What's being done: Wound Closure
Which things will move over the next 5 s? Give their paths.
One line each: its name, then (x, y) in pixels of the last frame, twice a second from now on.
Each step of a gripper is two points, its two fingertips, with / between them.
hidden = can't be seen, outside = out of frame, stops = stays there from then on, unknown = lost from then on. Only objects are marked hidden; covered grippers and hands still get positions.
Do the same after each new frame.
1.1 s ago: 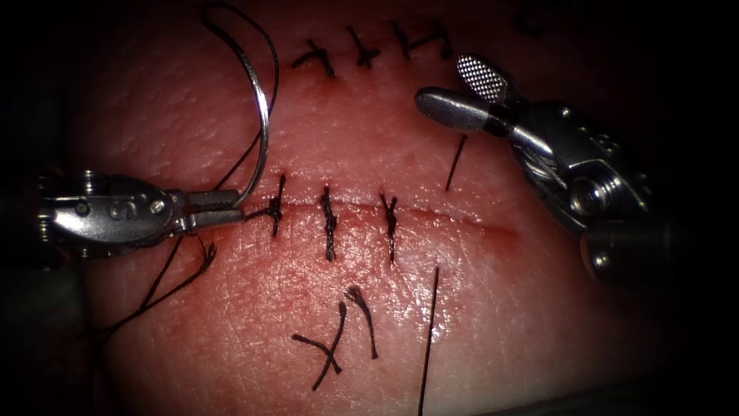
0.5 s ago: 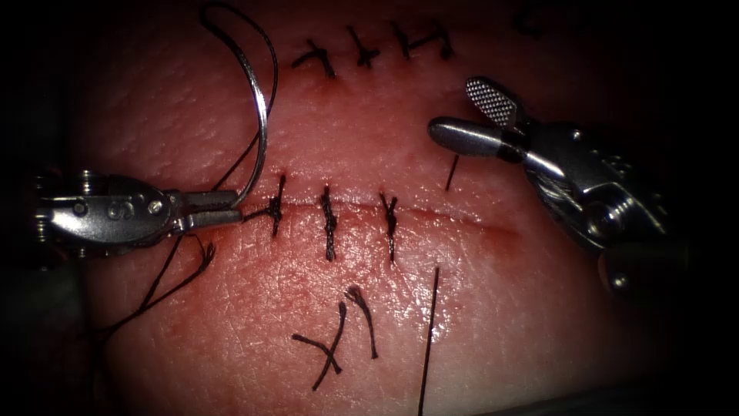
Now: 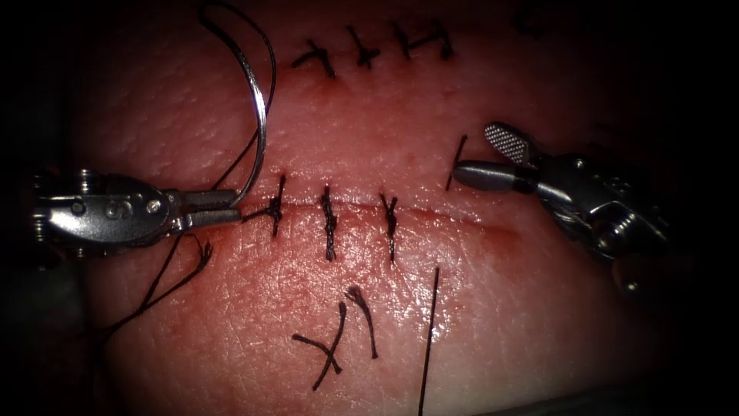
curved suture needle: (259, 97) (259, 97) (259, 97) (259, 97) (259, 97) (259, 97) (260, 97) (266, 91) (274, 78) (283, 64) (292, 105)
black suture thread: (181, 237) (181, 237) (181, 237) (181, 237) (181, 237) (181, 237) (182, 237) (181, 232) (177, 221) (173, 210) (169, 213)
left gripper: (237, 196)/(241, 215) (237, 196)/(241, 215) (238, 196)/(242, 215) (238, 196)/(243, 215) (239, 196)/(244, 215) (239, 196)/(243, 215) (239, 196)/(243, 214) (239, 183)/(244, 201) (237, 155)/(241, 173) (234, 127)/(239, 144) (229, 157)/(233, 190)
right gripper: (454, 171)/(487, 126) (445, 176)/(477, 136) (427, 168)/(460, 131) (430, 152)/(451, 126) (437, 134)/(446, 121) (448, 105)/(455, 95) (447, 96)/(466, 76) (455, 103)/(492, 62) (480, 117)/(519, 70) (505, 132)/(547, 79) (500, 139)/(543, 84)

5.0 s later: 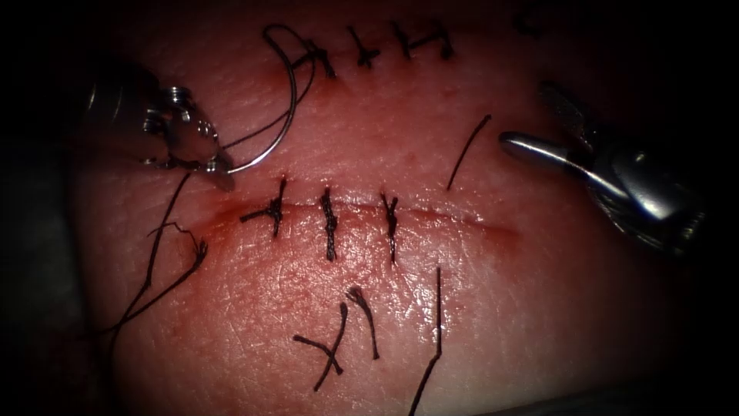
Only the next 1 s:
black suture thread: (169, 213) (159, 201) (155, 206)
left gripper: (229, 157)/(233, 190) (226, 112)/(238, 186) (225, 104)/(240, 187)

